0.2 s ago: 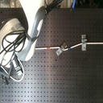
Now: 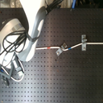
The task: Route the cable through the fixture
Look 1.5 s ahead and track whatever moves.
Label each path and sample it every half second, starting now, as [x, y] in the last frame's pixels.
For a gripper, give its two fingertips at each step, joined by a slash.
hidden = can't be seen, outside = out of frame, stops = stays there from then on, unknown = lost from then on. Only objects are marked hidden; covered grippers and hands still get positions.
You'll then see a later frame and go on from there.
white cable with red and blue marks: [47, 48] [51, 44] [52, 42] [52, 41]
robot gripper: [17, 52]/[19, 55] [23, 54]/[25, 56] [25, 52]/[27, 55] [25, 50]/[27, 53]

